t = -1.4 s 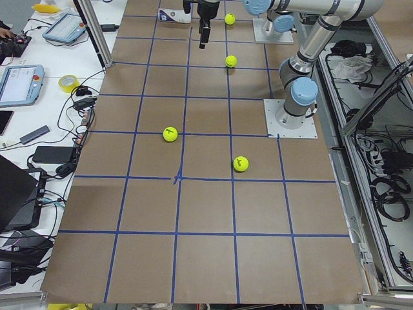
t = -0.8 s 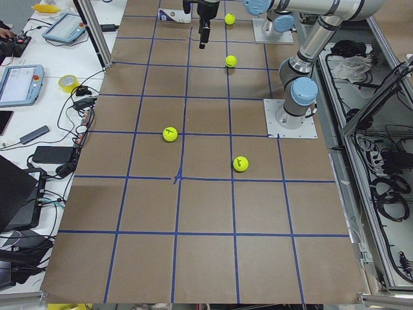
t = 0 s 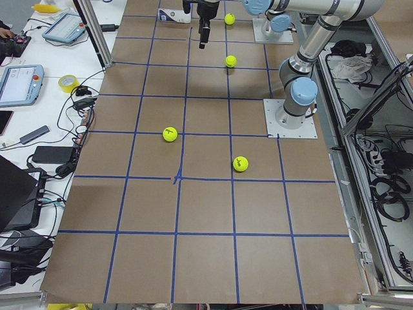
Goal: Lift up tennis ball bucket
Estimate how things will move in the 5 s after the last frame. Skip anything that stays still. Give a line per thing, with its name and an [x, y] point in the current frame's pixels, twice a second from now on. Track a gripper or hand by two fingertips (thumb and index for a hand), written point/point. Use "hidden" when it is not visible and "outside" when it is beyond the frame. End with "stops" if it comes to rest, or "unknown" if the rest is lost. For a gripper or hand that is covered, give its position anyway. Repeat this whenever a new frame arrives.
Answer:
clear tennis ball can with white label: [175, 16] [175, 16] [175, 16] [175, 16] [175, 16] [175, 16] [174, 15] [174, 15] [179, 25] [181, 34] [184, 43]
robot's right gripper: [169, 0]/outside [162, 6]/outside [161, 15]/[165, 6] [161, 20]/[163, 11] [162, 23]/[164, 15] [163, 24]/[164, 16] [162, 22]/[163, 15] [159, 23]/[159, 17] [164, 34]/[162, 27] [173, 49]/[169, 42] [178, 58]/[171, 50]

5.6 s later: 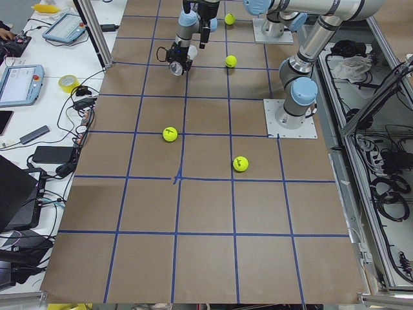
clear tennis ball can with white label: [183, 61] [184, 66] [184, 71] stops
robot's left gripper: [202, 49]/[201, 35] [202, 49]/[201, 35] [202, 49]/[201, 35] [202, 49]/[201, 35] [198, 51]/[197, 36] [185, 61]/[187, 42] [181, 75]/[183, 57] [177, 85]/[177, 68] [182, 91]/[181, 75] [184, 87]/[183, 71] [183, 84]/[183, 70]
robot's right gripper: [183, 75]/[172, 70] [186, 82]/[175, 79] [190, 86]/[178, 84] [193, 86]/[177, 84] [191, 83]/[176, 81] [185, 67]/[170, 65] [180, 44]/[165, 41] [181, 25]/[168, 21] [188, 9]/[179, 4] outside outside

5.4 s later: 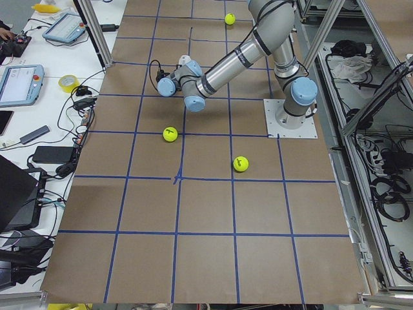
clear tennis ball can with white label: [184, 72] [183, 59] [182, 47] [176, 49] [169, 55] [164, 61] [163, 64] stops
robot's left gripper: [183, 77]/[183, 73] [181, 62]/[181, 61] [181, 41]/[181, 39] [179, 39]/[179, 38] [172, 45]/[173, 44] [167, 48]/[167, 47] [166, 52]/[166, 52] [163, 54]/[166, 52] [159, 46]/[167, 39] [163, 26]/[172, 18] [181, 25]/[187, 16]

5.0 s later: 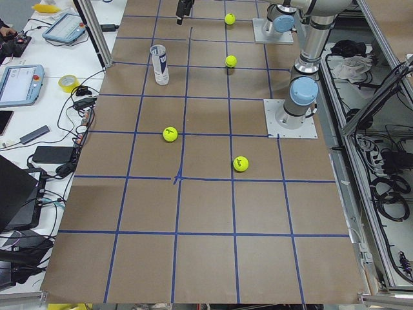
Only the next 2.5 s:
person's hand: [12, 32]/[16, 34] outside outside outside outside [23, 14]/[29, 11]
robot's left gripper: [179, 25]/[186, 17] [194, 28]/[197, 18] [192, 31]/[191, 20] stops

